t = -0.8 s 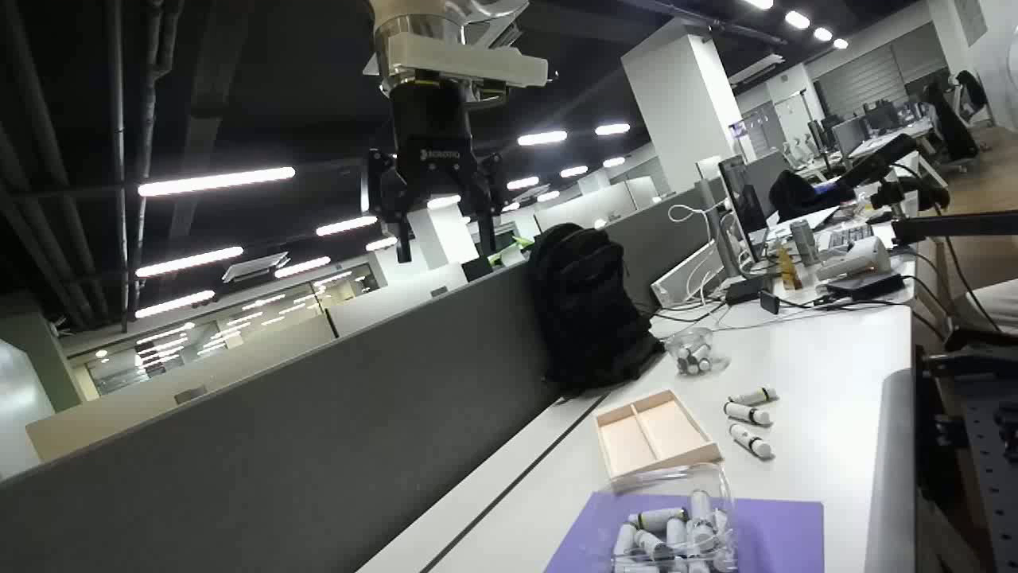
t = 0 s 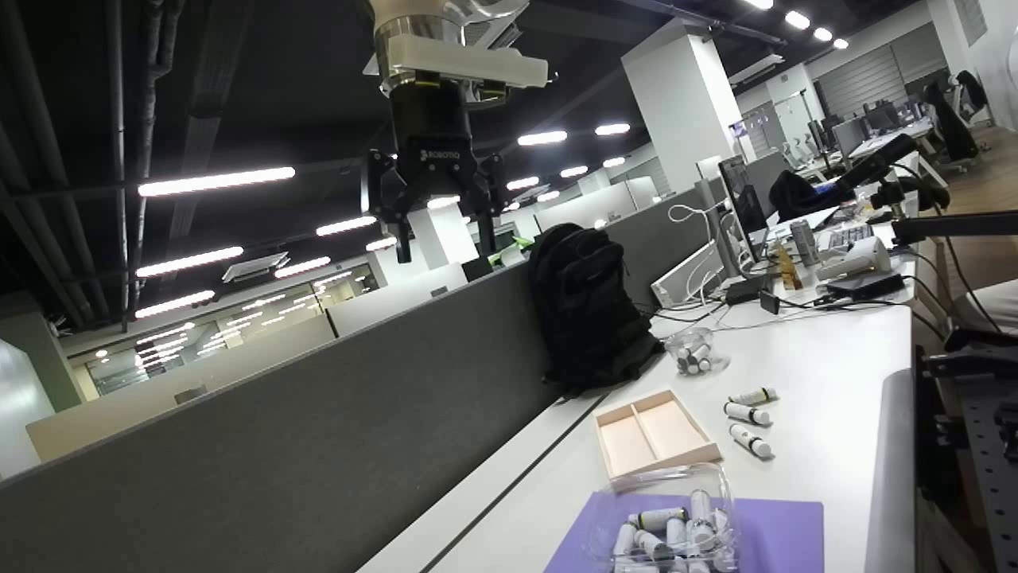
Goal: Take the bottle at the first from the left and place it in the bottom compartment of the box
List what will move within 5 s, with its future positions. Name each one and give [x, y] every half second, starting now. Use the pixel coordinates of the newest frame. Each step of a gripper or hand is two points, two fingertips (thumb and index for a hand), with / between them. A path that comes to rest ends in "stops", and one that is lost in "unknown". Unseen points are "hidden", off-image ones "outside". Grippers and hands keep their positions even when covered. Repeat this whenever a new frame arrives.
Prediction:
black two-finger gripper: [404, 261]/[488, 253] [477, 308]/[547, 292] [598, 340]/[665, 322] [647, 354]/[713, 336] [676, 362]/[743, 342] [707, 370]/[773, 350] [728, 377]/[792, 357] [735, 396]/[798, 378] [732, 420]/[793, 403] [740, 437]/[789, 424] [747, 440]/[777, 431]
human hand: outside outside outside [1007, 159]/[999, 170] outside outside outside [999, 179]/[984, 191] [1003, 186]/[990, 195] [1006, 186]/[993, 195] [999, 171]/[985, 185]

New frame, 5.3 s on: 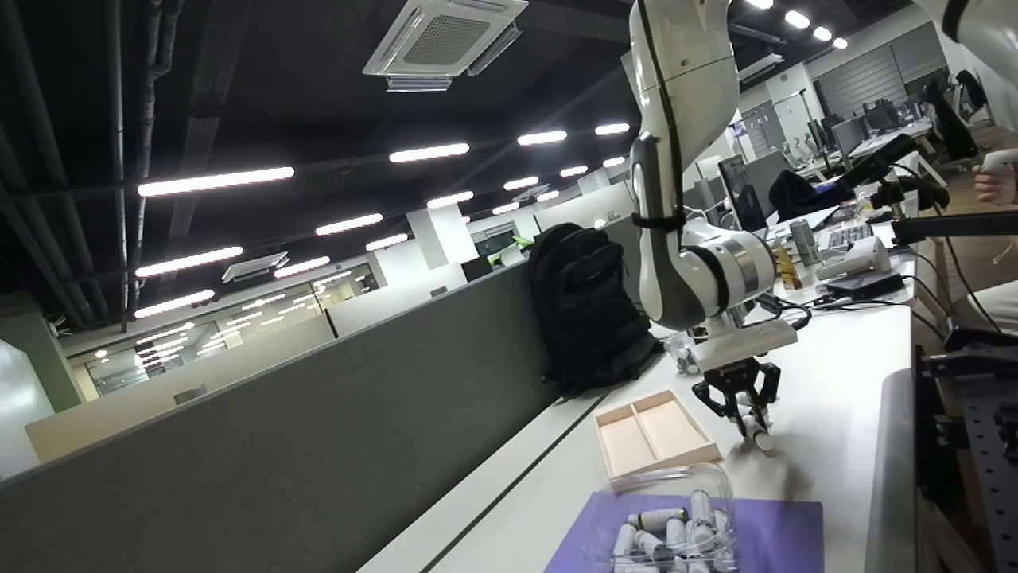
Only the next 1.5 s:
small white bottle with dark band: [756, 433] [710, 403] [667, 383] [650, 427]
black two-finger gripper: [746, 438]/[767, 430] [703, 410]/[721, 404] [662, 392]/[678, 387] [644, 432]/[661, 427]
human hand: [993, 159]/[977, 178] [953, 170]/[937, 190] [920, 180]/[906, 201] [937, 184]/[925, 201]

